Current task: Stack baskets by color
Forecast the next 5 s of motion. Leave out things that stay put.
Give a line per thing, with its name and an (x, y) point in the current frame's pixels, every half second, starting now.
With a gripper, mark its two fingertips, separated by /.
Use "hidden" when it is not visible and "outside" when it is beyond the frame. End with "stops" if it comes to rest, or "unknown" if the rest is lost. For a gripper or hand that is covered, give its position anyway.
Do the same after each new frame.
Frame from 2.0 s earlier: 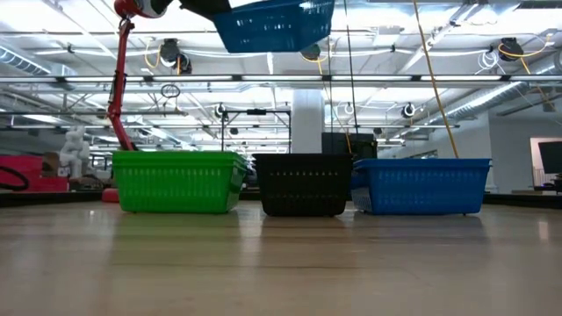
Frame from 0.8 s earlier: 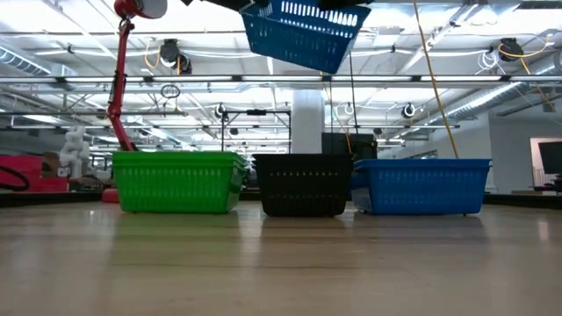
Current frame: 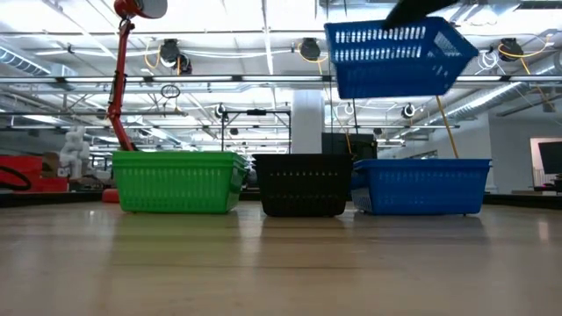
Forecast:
blue plastic basket: (398, 57) (407, 81) (411, 107) (413, 132) (416, 147) (416, 168) (418, 177) stops
left gripper: outside outside outside outside outside outside outside (260, 8)/(255, 11) (241, 21)/(235, 27) (197, 54)/(192, 60) (170, 92)/(168, 97)
right gripper: (381, 27)/(385, 29) (388, 55)/(392, 55) (391, 84)/(395, 83) (393, 109)/(396, 107) (395, 125)/(399, 123) (394, 142)/(399, 141) (389, 132)/(394, 132) (390, 99)/(395, 101) (404, 81)/(408, 84) (416, 119)/(419, 123) (422, 121)/(426, 125)

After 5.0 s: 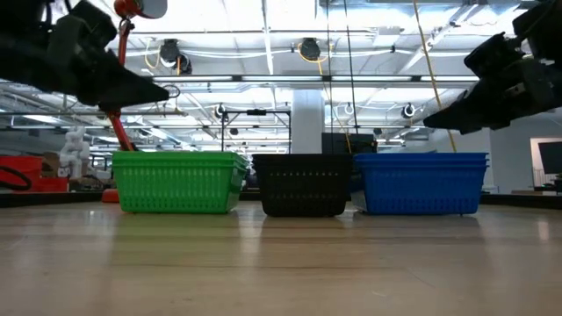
left gripper: (170, 92)/(168, 97) (149, 90)/(147, 94) (146, 83)/(143, 88) (142, 76)/(139, 81) (139, 69)/(136, 74) (136, 61)/(133, 67) (134, 62)/(132, 67) stops
right gripper: (422, 121)/(426, 125) (426, 104)/(429, 107) (429, 88)/(432, 92) (432, 73)/(435, 77) (434, 67)/(436, 71) stops

